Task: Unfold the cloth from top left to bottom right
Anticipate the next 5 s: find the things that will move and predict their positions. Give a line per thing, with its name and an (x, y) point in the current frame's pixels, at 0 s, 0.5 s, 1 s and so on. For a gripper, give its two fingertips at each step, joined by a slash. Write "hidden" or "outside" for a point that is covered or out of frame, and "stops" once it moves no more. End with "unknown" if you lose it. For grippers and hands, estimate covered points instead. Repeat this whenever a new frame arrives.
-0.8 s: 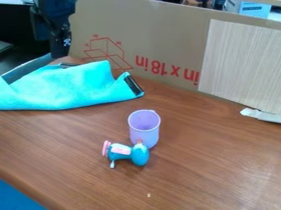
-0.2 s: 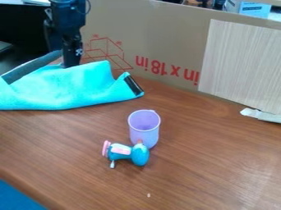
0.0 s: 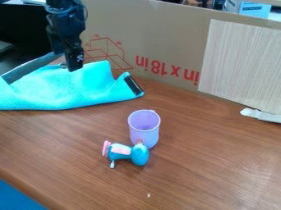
black robot gripper: (76, 71)/(70, 61) (67, 68)/(64, 61) (62, 68)/(61, 61) (61, 69)/(62, 63) (65, 69)/(67, 64) (65, 71)/(69, 66) (66, 71)/(69, 68) (66, 69)/(69, 67) (66, 69)/(70, 67) (68, 69)/(72, 68) (70, 75)/(74, 73)

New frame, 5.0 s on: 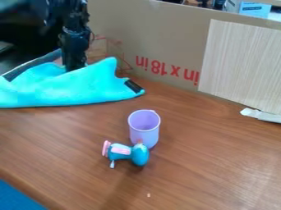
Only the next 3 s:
turquoise cloth: (68, 84) (66, 82) (66, 88) (66, 94) (64, 102) (63, 110) (67, 113)
black robot gripper: (70, 75)/(74, 73) (64, 64)/(68, 62) (61, 81)/(65, 80) (57, 99)/(61, 97) (58, 123)/(62, 122) (58, 144)/(63, 143) (54, 146)/(61, 145)

